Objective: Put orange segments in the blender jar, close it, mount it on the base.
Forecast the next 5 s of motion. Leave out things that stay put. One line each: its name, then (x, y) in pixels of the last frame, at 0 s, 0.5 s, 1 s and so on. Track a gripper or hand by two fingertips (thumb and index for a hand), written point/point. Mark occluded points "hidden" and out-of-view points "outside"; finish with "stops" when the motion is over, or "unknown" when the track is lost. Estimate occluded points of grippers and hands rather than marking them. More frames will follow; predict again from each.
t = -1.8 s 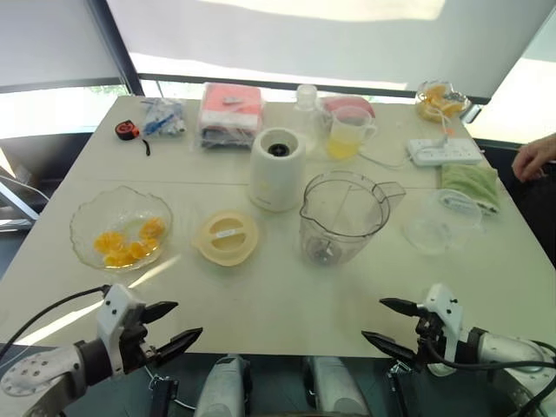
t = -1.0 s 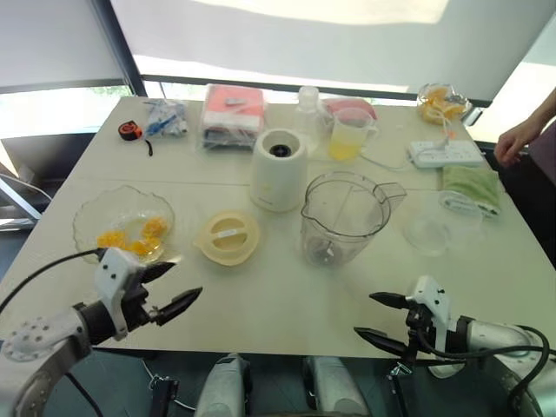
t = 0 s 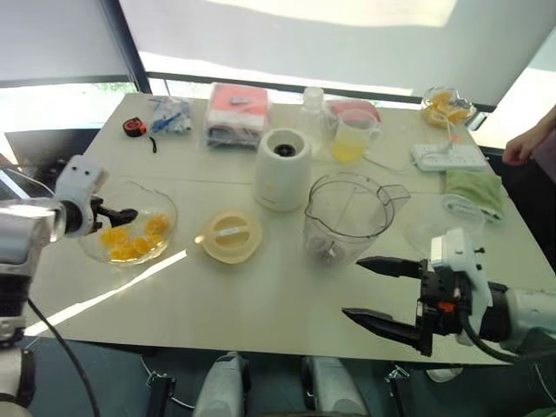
orange segment: (154, 227) (154, 227) (154, 227) (148, 222) (143, 216) (192, 163) (306, 102) (368, 167) (351, 179) (333, 235) (331, 235)
left gripper: (132, 211)/(138, 213) (150, 219)/(156, 222) (155, 232)/(161, 235) (151, 225)/(156, 234) (148, 218)/(151, 234) (200, 162)/(202, 178) (313, 99)/(318, 108) (374, 167)/(380, 175) (354, 166)/(367, 202) (373, 134)/(381, 166) (309, 174)/(320, 204)
right gripper: (355, 262)/(341, 309) (350, 269)/(336, 318) (352, 258)/(334, 303) (351, 256)/(332, 301) (350, 255)/(330, 299) (366, 260)/(342, 295) (394, 262)/(362, 285) (409, 257)/(374, 277) (400, 254)/(364, 274) (404, 252)/(367, 271) (451, 248)/(415, 259)
human hand: (519, 161)/(506, 162) (516, 157)/(505, 159) (520, 160)/(506, 162) (513, 162)/(502, 163) (507, 164)/(498, 164) (519, 159)/(511, 162) (541, 150)/(534, 161) (549, 141)/(547, 155) (553, 142)/(552, 155) outside outside

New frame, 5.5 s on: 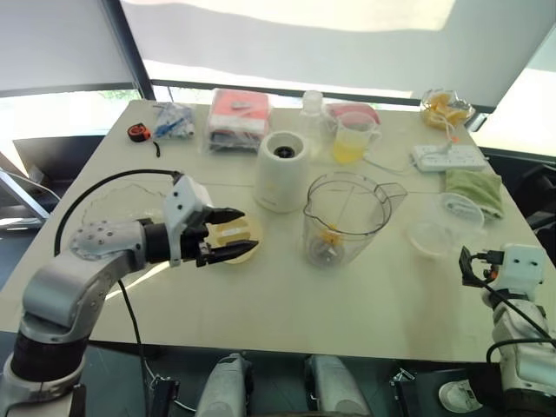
clear plastic measuring cup: (444, 222) (445, 223) (446, 225) (447, 226) (451, 178) (438, 129) (385, 137) (372, 148) (372, 149) (374, 147) (394, 133)
left gripper: (245, 214)/(259, 242) (246, 222)/(260, 251) (249, 227)/(263, 257) (252, 232)/(266, 262) (250, 212)/(263, 241) (251, 193)/(262, 222) (256, 198)/(267, 226) (257, 199)/(268, 227) stops
right gripper: (499, 245)/(464, 247) (491, 241)/(463, 242) (483, 238)/(465, 240) (475, 236)/(467, 238) (487, 185)/(479, 188) (485, 129)/(477, 134) (420, 101)/(414, 109) (396, 91)/(392, 98) (394, 87)/(391, 94) (393, 83)/(391, 90) (425, 92)/(420, 100)

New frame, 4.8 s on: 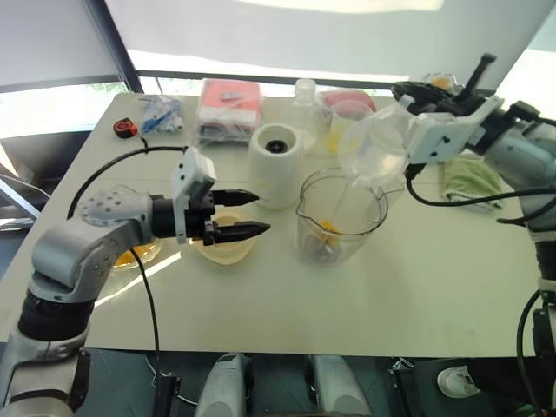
clear plastic measuring cup: (377, 145) (420, 114) (460, 137) (455, 197) (438, 206) (429, 205) (429, 205) (431, 206) (438, 213) stops
left gripper: (260, 197)/(271, 226) (261, 194)/(273, 222) (265, 196)/(276, 225) (266, 196)/(278, 226) (266, 195)/(279, 225) (265, 195)/(278, 224) (249, 194)/(261, 222) (219, 193)/(230, 218) (229, 209)/(233, 232) (231, 219)/(232, 239) (232, 225)/(233, 238)
right gripper: (394, 83)/(392, 90) (470, 106)/(462, 115) (497, 143)/(489, 147) (479, 203)/(471, 205) (468, 210)/(452, 214) (480, 212)/(446, 218) (494, 217)/(447, 218) (491, 222)/(437, 223) (454, 254)/(409, 271) (424, 263)/(386, 295) (402, 259)/(370, 299)
human hand: outside outside outside outside outside outside (531, 164)/(528, 156) (523, 177)/(517, 172) (517, 188)/(509, 181) (543, 194)/(532, 188) (549, 168)/(541, 163)

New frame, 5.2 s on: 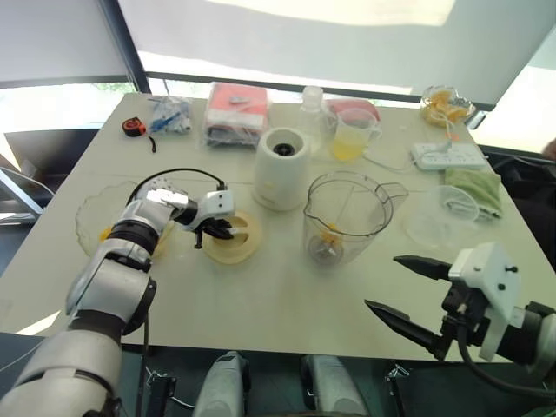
pale yellow blender lid: (230, 237) (266, 152) (320, 134) (362, 169) (370, 186) (370, 190) (367, 187) (367, 181) (364, 180) (351, 202) (350, 208)
left gripper: (232, 228)/(234, 237) (265, 139)/(268, 155) (320, 120)/(321, 138) (364, 155)/(364, 171) (375, 173)/(374, 188) (375, 177)/(375, 191) (372, 174)/(372, 187) (371, 170)/(371, 182) (367, 171)/(368, 183) (355, 194)/(356, 204) (354, 198)/(354, 208)
right gripper: (393, 258)/(364, 301) (386, 265)/(356, 297) (384, 270)/(351, 294) (382, 271)/(347, 291) (384, 270)/(349, 289) (386, 268)/(350, 287) (387, 264)/(351, 282) (384, 261)/(349, 280) (382, 259)/(347, 279) (381, 260)/(347, 280) (394, 253)/(358, 268)

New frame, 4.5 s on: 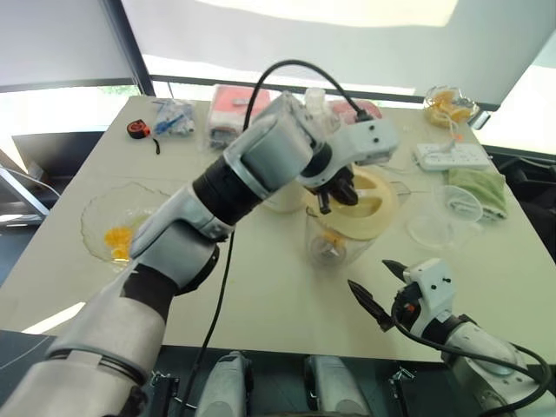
orange segment: (332, 235) (332, 235) (335, 239) (339, 242) (343, 245) (347, 248) (346, 248) (348, 239) (363, 176) (365, 85) (328, 97)
clear plastic measuring cup: (447, 220) (447, 220) (447, 220) (447, 220) (447, 220) (447, 220) (447, 220) (444, 216) (441, 213) stops
pale yellow blender lid: (351, 202) (350, 208) (351, 207) (353, 210) (356, 214) (360, 216) (358, 216) (358, 205) (375, 126) (381, 4) (338, 18)
clear blender jar: (347, 220) (347, 220) (349, 222) (352, 224) (355, 228) (359, 230) (358, 230) (357, 220) (371, 152) (374, 52) (334, 68)
left gripper: (355, 194)/(356, 204) (354, 198)/(354, 208) (354, 197)/(354, 208) (355, 200)/(356, 211) (357, 204)/(358, 215) (364, 205)/(366, 216) (361, 192)/(372, 217) (335, 119)/(356, 157) (280, 107)/(303, 143) (221, 185)/(245, 215) (208, 186)/(234, 213)
right gripper: (381, 260)/(347, 280) (394, 253)/(358, 268) (407, 227)/(370, 247) (410, 219)/(383, 235) (408, 222)/(395, 228) (410, 225)/(402, 230) (409, 226)/(400, 230) (409, 217)/(400, 221) (431, 145)/(422, 149) (444, 33)/(436, 37) (399, 46)/(390, 50)

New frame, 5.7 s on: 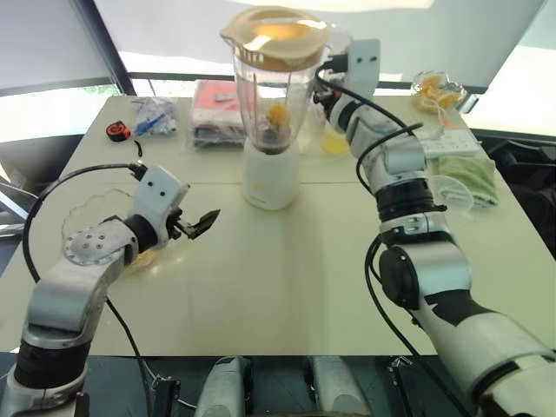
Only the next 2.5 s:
orange segment: (277, 115) (278, 122) (278, 127) stops
pale yellow blender lid: (277, 37) (273, 48) (269, 56) (267, 60) (271, 56) (276, 50)
clear blender jar: (278, 90) (275, 97) (272, 102) (270, 105) (274, 102) (279, 98)
left gripper: (189, 187)/(220, 209) (195, 186)/(225, 208) (202, 184)/(232, 206) (208, 181)/(238, 202) (204, 174)/(234, 196) (204, 174)/(235, 195)
right gripper: (335, 64)/(327, 69) (329, 74)/(321, 78) (324, 81)/(315, 85) (322, 87)/(313, 91) (330, 104)/(306, 116) (338, 129)/(299, 151)

